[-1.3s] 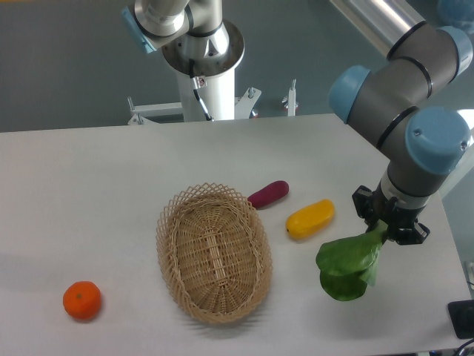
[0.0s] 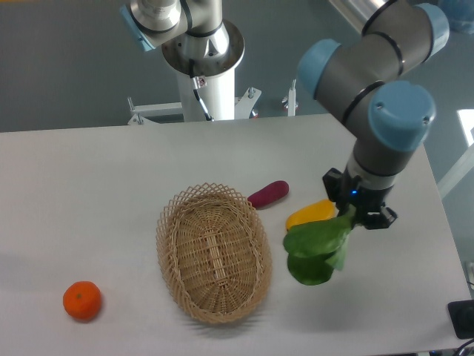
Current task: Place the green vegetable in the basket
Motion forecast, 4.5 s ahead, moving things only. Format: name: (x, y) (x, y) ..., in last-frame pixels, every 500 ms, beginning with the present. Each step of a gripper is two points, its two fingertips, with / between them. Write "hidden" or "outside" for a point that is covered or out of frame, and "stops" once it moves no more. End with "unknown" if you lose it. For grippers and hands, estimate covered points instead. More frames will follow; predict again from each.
green bok choy: (320, 245) (293, 254) (267, 245) (244, 247) (220, 248) (207, 248) stops
gripper: (351, 218)/(347, 216) (322, 235)/(319, 232) (298, 226)/(295, 223) (244, 230)/(241, 227) (235, 227)/(229, 220) (245, 239)/(219, 207) (311, 253)/(276, 223) (394, 256)/(355, 226) (421, 246)/(382, 216) (414, 247)/(376, 217)

